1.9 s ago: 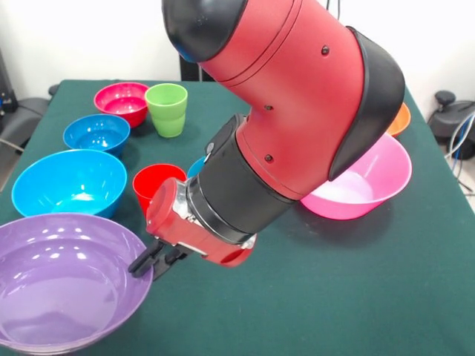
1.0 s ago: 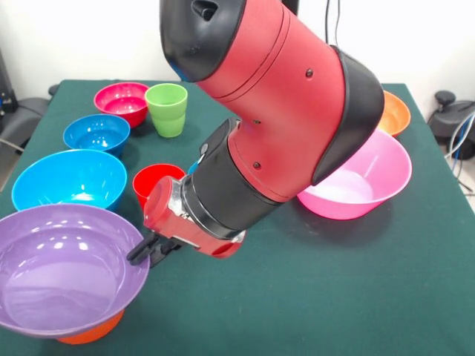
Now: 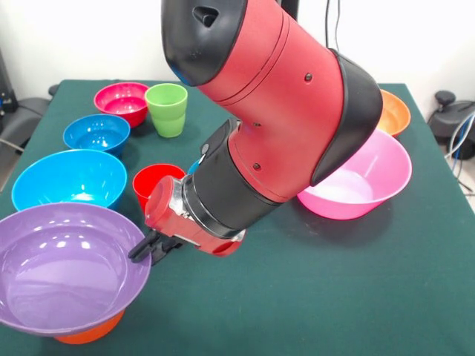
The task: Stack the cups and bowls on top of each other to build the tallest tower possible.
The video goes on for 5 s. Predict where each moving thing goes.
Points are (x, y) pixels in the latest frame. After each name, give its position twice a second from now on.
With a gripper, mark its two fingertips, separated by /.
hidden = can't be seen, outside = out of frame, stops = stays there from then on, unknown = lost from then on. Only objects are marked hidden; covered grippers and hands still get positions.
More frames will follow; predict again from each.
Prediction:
purple bowl: (66, 268) (65, 266) (63, 263) (61, 269) (53, 275) (50, 279) (60, 279) (64, 279) (65, 279) (61, 274) (63, 289)
gripper: (146, 267)/(146, 267) (144, 264)/(144, 264) (143, 262)/(143, 262) (143, 266)/(143, 266) (138, 270)/(138, 270) (130, 279)/(130, 279) (140, 284)/(140, 284) (144, 284)/(144, 284) (146, 280)/(146, 280) (144, 272)/(144, 272) (145, 270)/(139, 268)

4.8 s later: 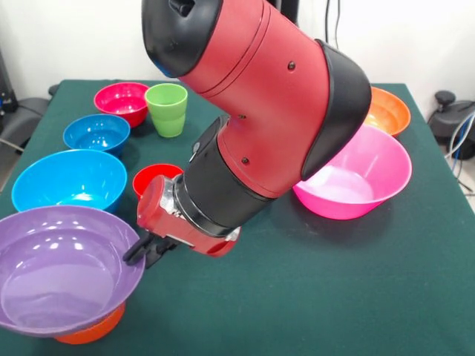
purple bowl: (57, 271) (72, 316) (80, 343) hidden hidden hidden hidden hidden hidden hidden hidden
gripper: (142, 270)/(142, 270) (157, 274)/(126, 263) (158, 269)/(127, 257) (158, 265)/(127, 254) (159, 260)/(128, 248) (163, 261)/(132, 249) (172, 260)/(141, 249) (195, 240)/(166, 228) (199, 211)/(171, 196) (219, 155)/(193, 137) (262, 115)/(238, 96)

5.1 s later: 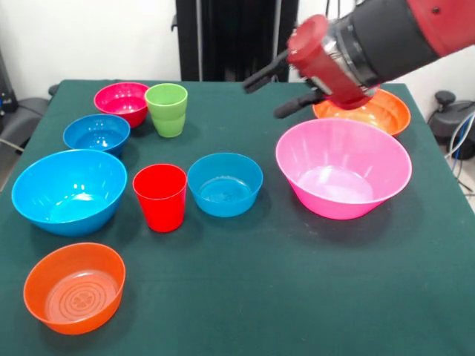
large pink bowl: (344, 168) (344, 168) (344, 168) (344, 168) (344, 168) (344, 168) (344, 168) (344, 168) (354, 172) (362, 174) (362, 174)
gripper: (272, 112)/(249, 93) (348, 112)/(325, 90) (389, 115)/(367, 92) (381, 118)/(361, 95) (366, 141)/(347, 120) (371, 176)/(351, 157) (372, 185)/(351, 167) (378, 181)/(358, 164) (398, 179)/(378, 162) (409, 180)/(388, 162) (410, 178)/(389, 160)

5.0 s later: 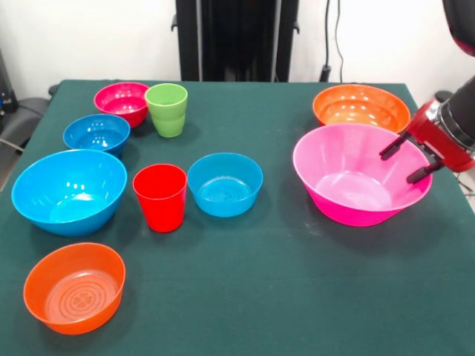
large pink bowl: (362, 174) (362, 174) (362, 174) (362, 174) (362, 174) (362, 174) (362, 174) (362, 174) (362, 174) (358, 173) (347, 171)
gripper: (410, 179)/(389, 161) (416, 157)/(394, 137) (438, 128)/(415, 107) (461, 136)/(436, 114) (471, 167)/(444, 147) (462, 183)/(435, 164) (453, 187)/(427, 168) (449, 189)/(424, 170) (435, 202)/(411, 184) (417, 207)/(406, 198) (402, 200)/(402, 200)

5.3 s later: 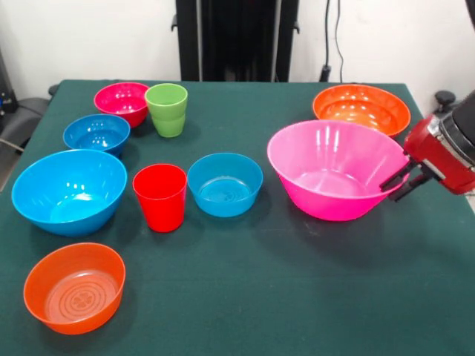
large pink bowl: (338, 169) (328, 131) (323, 107) (311, 100) (257, 115) (210, 135) (173, 155) (137, 173) (95, 194) (93, 207) (109, 213)
gripper: (393, 196)/(393, 196) (380, 162)/(380, 162) (383, 122)/(383, 122) (369, 126)/(369, 126) (304, 143)/(304, 143) (261, 169)/(261, 169) (244, 185)/(244, 185) (217, 204)/(217, 204) (173, 225)/(173, 225) (175, 246)/(175, 246) (199, 245)/(199, 245)

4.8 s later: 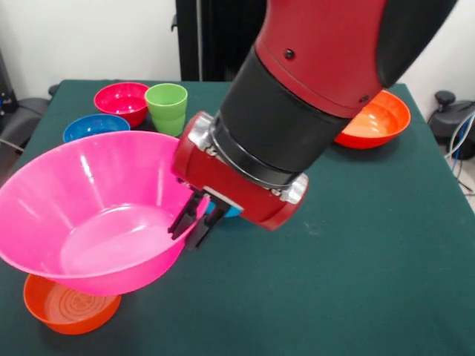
large pink bowl: (102, 212) (126, 214) (121, 219) (110, 227) (98, 241) (79, 257) (72, 257) (53, 251) (31, 232) (22, 208) (33, 188)
gripper: (187, 246)/(187, 246) (217, 245)/(217, 245) (212, 249)/(212, 249) (198, 261)/(198, 261) (182, 277)/(182, 277) (161, 293)/(161, 293) (159, 294)/(159, 294) (141, 289)/(141, 289) (110, 271)/(110, 271) (98, 247)/(98, 247) (109, 227)/(109, 227)

